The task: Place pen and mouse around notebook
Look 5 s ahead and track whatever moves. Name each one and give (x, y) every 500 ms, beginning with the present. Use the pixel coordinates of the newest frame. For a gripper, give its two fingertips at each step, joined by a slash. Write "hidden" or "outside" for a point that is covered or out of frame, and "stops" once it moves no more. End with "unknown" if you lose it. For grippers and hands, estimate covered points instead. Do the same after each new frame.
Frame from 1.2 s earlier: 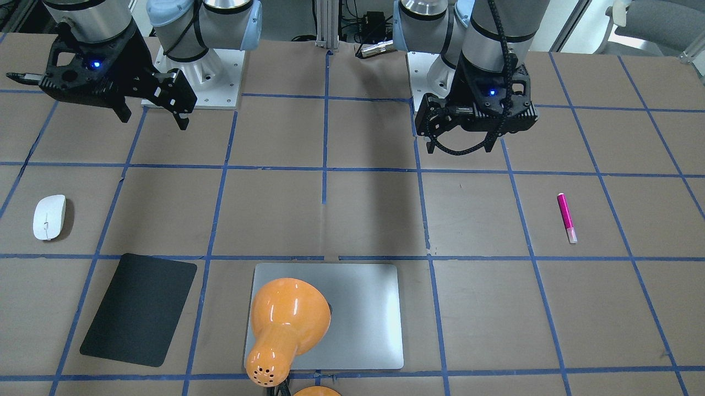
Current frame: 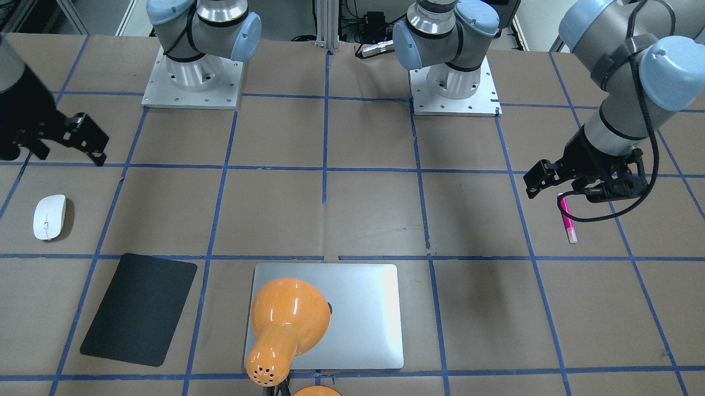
pink pen: (566, 218) (566, 218) (566, 218) (566, 217) (566, 217) (544, 214) (484, 206) (409, 198) (354, 198) (328, 201) (323, 205)
robot's left gripper: (571, 189)/(530, 195) (598, 210)/(560, 207) (590, 219)/(555, 215) (584, 221)/(554, 219) (570, 222)/(564, 222) (558, 218)/(553, 220) (501, 208)/(496, 212) (415, 199)/(411, 204) (348, 196)/(346, 202) (328, 201)/(327, 207) (330, 201)/(325, 224)
robot's right gripper: (102, 163)/(49, 157) (31, 217)/outside (26, 228)/outside (54, 230)/(6, 238) (60, 227)/(16, 235) (73, 220)/(32, 228) (71, 216)/(30, 223) (70, 215)/(29, 222) (70, 216)/(30, 222) (70, 217)/(33, 222) (71, 218)/(36, 223)

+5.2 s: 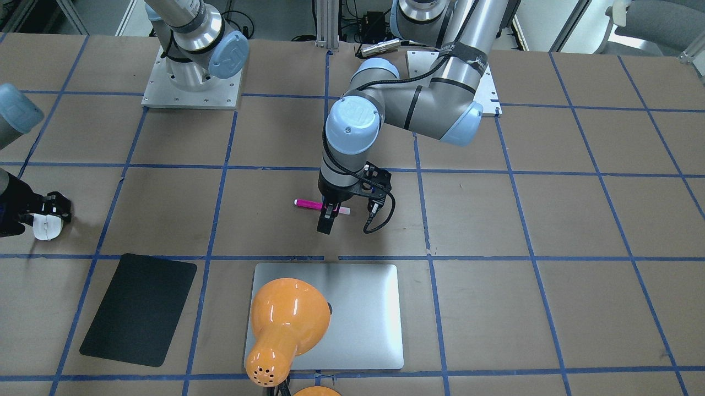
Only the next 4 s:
white computer mouse: (50, 217) (47, 217) (69, 249) (95, 285) (121, 313) (134, 321) stops
robot's left gripper: (337, 198)/(326, 227) (379, 170)/(347, 193) (436, 143)/(390, 147) (481, 148)/(432, 153) (493, 156)/(442, 161) (494, 154)/(443, 160) stops
robot's right gripper: (69, 219)/(38, 224) (64, 219)/(37, 223) (58, 235)/(29, 235) (103, 278)/(74, 275) (138, 322)/(111, 318) (153, 325)/(125, 321) (150, 307)/(106, 301) (158, 215)/(108, 207) (180, 150)/(131, 142)

